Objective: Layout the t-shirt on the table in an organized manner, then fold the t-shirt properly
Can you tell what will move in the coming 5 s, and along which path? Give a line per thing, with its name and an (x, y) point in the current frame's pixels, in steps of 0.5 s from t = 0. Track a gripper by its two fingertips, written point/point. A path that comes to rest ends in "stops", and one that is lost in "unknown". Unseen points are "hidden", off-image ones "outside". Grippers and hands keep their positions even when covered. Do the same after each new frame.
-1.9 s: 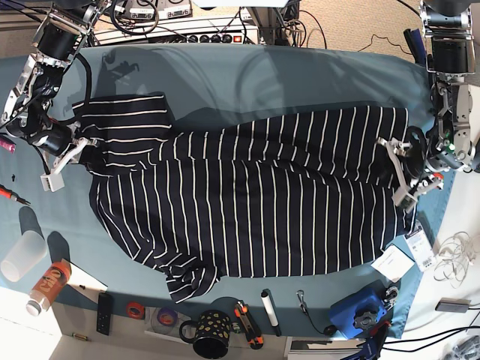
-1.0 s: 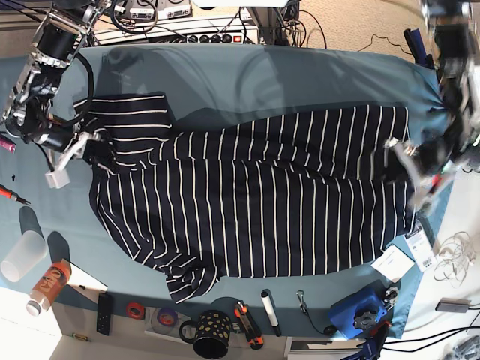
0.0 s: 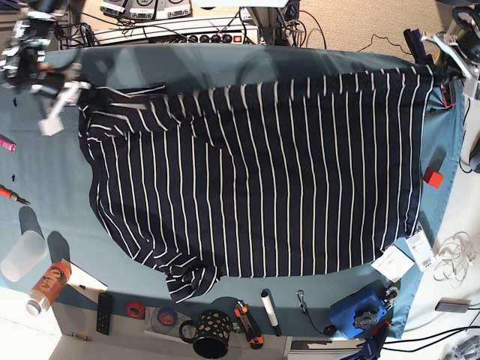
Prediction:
navy white-striped t-shirt: (258, 176) (257, 178) (254, 189) (254, 196) (257, 198) (261, 200) stops
robot's left gripper: (442, 87)/(441, 86) (443, 84)/(442, 84) (449, 111)/(447, 110) (443, 152)/(441, 152) (447, 148)/(446, 148) (446, 149)/(444, 149) (429, 168)/(427, 168) (442, 183)/(428, 181) (468, 190)/(454, 191) (471, 174)/(458, 175) (470, 175)/(458, 175)
robot's right gripper: (115, 99)/(114, 99) (91, 115)/(90, 116) (85, 141)/(84, 142) (72, 156)/(71, 156) (108, 201)/(106, 202) (128, 190)/(126, 191) (137, 190)/(135, 191) (142, 185)/(133, 188) (109, 211)/(101, 211) (80, 156)/(69, 154) (109, 138)/(98, 136)

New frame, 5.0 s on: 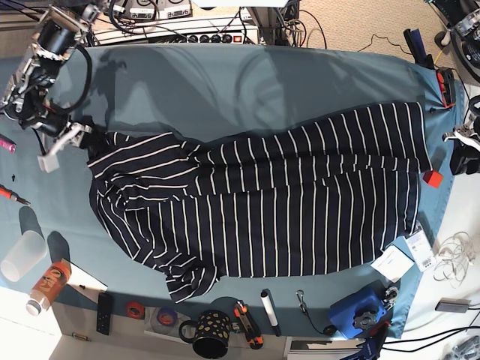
navy white-striped t-shirt: (262, 201) (258, 199) (257, 198) (257, 197) (257, 197) (235, 182) (234, 173) (232, 164) (231, 156) (230, 151) (230, 151)
robot's left gripper: (470, 175)/(458, 175) (449, 154)/(437, 154) (414, 126)/(400, 125) (419, 117)/(405, 120) (412, 117)/(404, 119) (408, 116)/(407, 117) (406, 111)/(405, 111) (410, 88)/(409, 88) (412, 84)/(411, 84) (411, 81)/(410, 81) (424, 84)/(414, 84)
robot's right gripper: (109, 138)/(98, 136) (99, 132)/(98, 132) (85, 133)/(84, 132) (84, 130)/(83, 130) (84, 129)/(83, 129) (57, 131)/(55, 131) (63, 110)/(61, 110) (61, 93)/(60, 93) (59, 76)/(58, 76) (64, 67)/(62, 67) (58, 83)/(52, 83)

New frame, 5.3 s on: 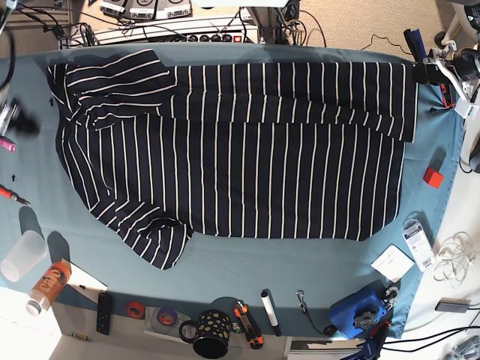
navy white-striped t-shirt: (230, 151) (230, 151) (230, 151) (231, 150) (233, 146) (237, 141) (239, 137) stops
robot's left gripper: (429, 86)/(418, 84) (446, 154)/(433, 152) (445, 152)/(432, 150) (445, 152)/(432, 150) (445, 153)/(432, 151) (445, 153)/(432, 151) (445, 153)/(432, 151) (444, 153)/(432, 152) (445, 156)/(432, 154) (445, 157)/(433, 155) (425, 181)/(411, 178)
robot's right gripper: (43, 120)/(37, 120) (20, 191)/(11, 191) (84, 199)/(73, 202) (84, 176)/(83, 177) (74, 158)/(73, 158) (58, 128)/(57, 128) (72, 112)/(64, 116) (30, 183)/(18, 186) (93, 204)/(84, 205) (130, 198)/(121, 199) (132, 190)/(123, 191)

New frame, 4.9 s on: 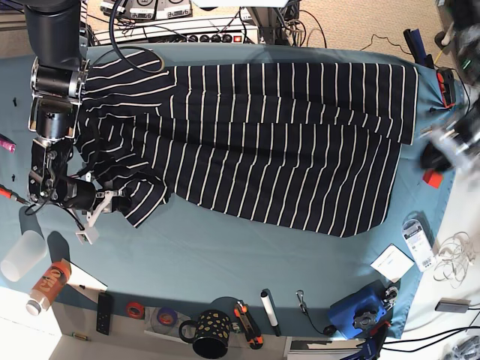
navy white-striped t-shirt: (239, 137) (239, 137) (239, 137) (239, 137) (239, 137) (239, 137) (238, 142) (237, 151) (236, 159) (235, 167) (238, 161)
robot's left gripper: (442, 171)/(429, 169) (396, 230)/(381, 225) (372, 229)/(360, 224) (374, 229)/(362, 224) (377, 241)/(365, 237) (373, 223)/(361, 218) (387, 227)/(386, 227) (398, 233)/(397, 233) (398, 234)/(397, 234) (396, 234)/(394, 234) (405, 225)/(404, 226)
robot's right gripper: (132, 190)/(123, 191) (131, 190)/(122, 191) (131, 189)/(122, 191) (131, 188)/(122, 189) (131, 188)/(122, 189) (131, 188)/(122, 189) (119, 206)/(118, 206) (107, 241)/(106, 241) (82, 275)/(81, 274) (90, 272)/(89, 272) (102, 236)/(101, 236)

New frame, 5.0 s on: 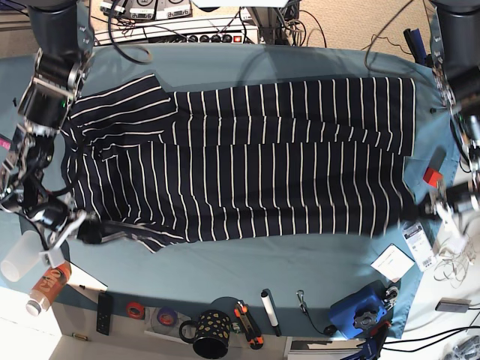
navy white-striped t-shirt: (238, 161) (232, 148) (226, 138) (227, 134) stops
robot's left gripper: (405, 225)/(404, 226) (398, 187)/(397, 187) (399, 177)/(397, 177) (411, 159)/(410, 159) (410, 147)/(409, 147) (411, 144)/(410, 144) (411, 143)/(410, 142) (415, 142)/(406, 139) (421, 145)/(410, 142) (402, 131)/(391, 129) (404, 136)/(393, 133)
robot's right gripper: (102, 236)/(101, 236) (84, 220)/(83, 220) (60, 202)/(59, 202) (67, 182)/(66, 182) (44, 176)/(43, 176) (61, 129)/(60, 129) (63, 110)/(62, 110) (67, 102)/(60, 105) (74, 110)/(66, 113) stops

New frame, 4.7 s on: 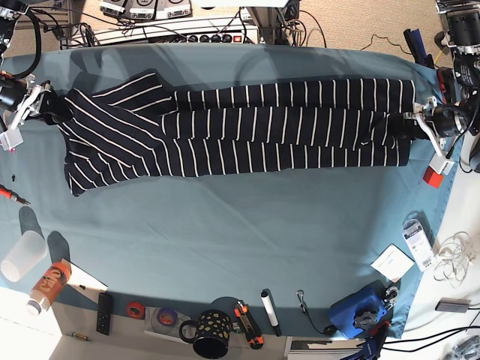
navy white-striped t-shirt: (225, 131) (225, 131) (225, 131) (225, 131) (225, 131) (226, 131) (230, 132) (226, 133) (212, 133) (204, 133) (203, 133)
robot's left gripper: (405, 136)/(393, 134) (404, 137)/(391, 132) (410, 139)/(391, 136) (405, 137)/(386, 135) (377, 126)/(374, 126) (412, 139)/(409, 139) (393, 140)/(389, 138) (367, 135)/(363, 133) (306, 145)/(302, 142) (257, 147)/(254, 144) (234, 173)/(211, 153)
robot's right gripper: (73, 109)/(66, 112) (73, 109)/(66, 113) (82, 96)/(73, 98) (87, 85)/(77, 86) (87, 85)/(77, 86) (87, 85)/(77, 86) (87, 86)/(77, 88) (87, 86)/(77, 88) (87, 86)/(77, 88) (87, 86)/(77, 88) (85, 92)/(76, 93)

